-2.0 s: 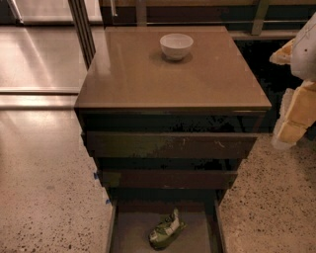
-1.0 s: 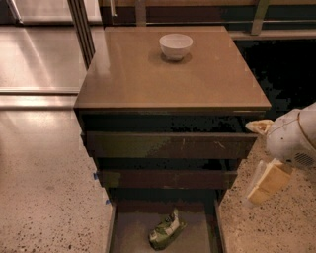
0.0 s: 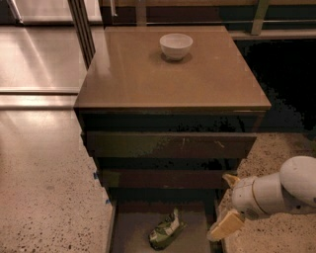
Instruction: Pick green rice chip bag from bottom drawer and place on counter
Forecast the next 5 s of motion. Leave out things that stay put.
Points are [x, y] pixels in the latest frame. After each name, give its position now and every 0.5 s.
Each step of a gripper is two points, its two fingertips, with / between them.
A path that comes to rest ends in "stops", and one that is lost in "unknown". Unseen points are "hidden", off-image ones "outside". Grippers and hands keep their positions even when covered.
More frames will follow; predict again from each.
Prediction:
robot gripper: [223, 176]/[209, 238] [225, 180]/[210, 240] [225, 182]/[209, 234] [222, 189]/[206, 232] [220, 194]/[202, 236] [220, 201]/[200, 238] [213, 206]/[194, 237] [204, 209]/[187, 237] [195, 211]/[180, 237] [187, 210]/[171, 235] [178, 211]/[165, 232]

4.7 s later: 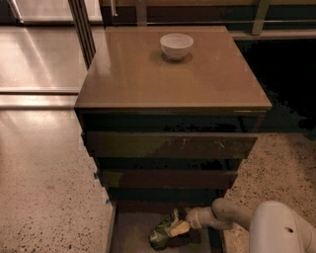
green rice chip bag: [167, 230] [166, 229] [166, 228] [166, 228] [167, 230] [170, 229] [178, 222] [178, 213] [178, 210] [176, 204] [172, 188]
robot gripper: [184, 210]/[168, 234] [177, 212]/[165, 231] [175, 214]/[166, 228] [175, 216]/[167, 226] [176, 217]/[168, 227] [179, 216]/[171, 227] [188, 209]/[179, 223] [188, 200]/[179, 214] [189, 197]/[180, 211] [187, 190]/[177, 205] [183, 171]/[173, 188]

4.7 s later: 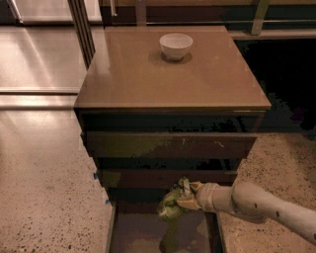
green rice chip bag: [175, 200] [171, 181] [169, 170] [167, 162] [165, 154] [160, 129] [156, 109] [154, 90] [154, 68] [157, 55] [162, 50]
robot gripper: [185, 185]/[176, 201] [182, 165]/[172, 182] [179, 152]/[169, 171] [177, 142]/[167, 164] [175, 133]/[164, 157] [167, 107]/[157, 134] [162, 86]/[152, 116] [160, 65]/[150, 97] [160, 40]/[150, 74] [165, 29]/[154, 60] [171, 25]/[159, 54]

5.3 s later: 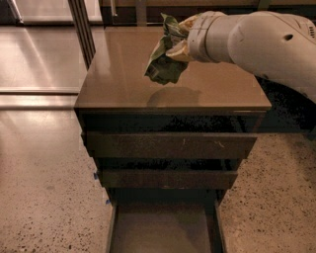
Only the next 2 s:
green rice chip bag: [169, 49] [176, 52] [178, 53] [181, 58] [190, 81]
robot gripper: [178, 25]/[166, 53] [186, 29]/[174, 56] [189, 29]/[176, 56] [195, 20]/[175, 58] [206, 0]/[172, 75]

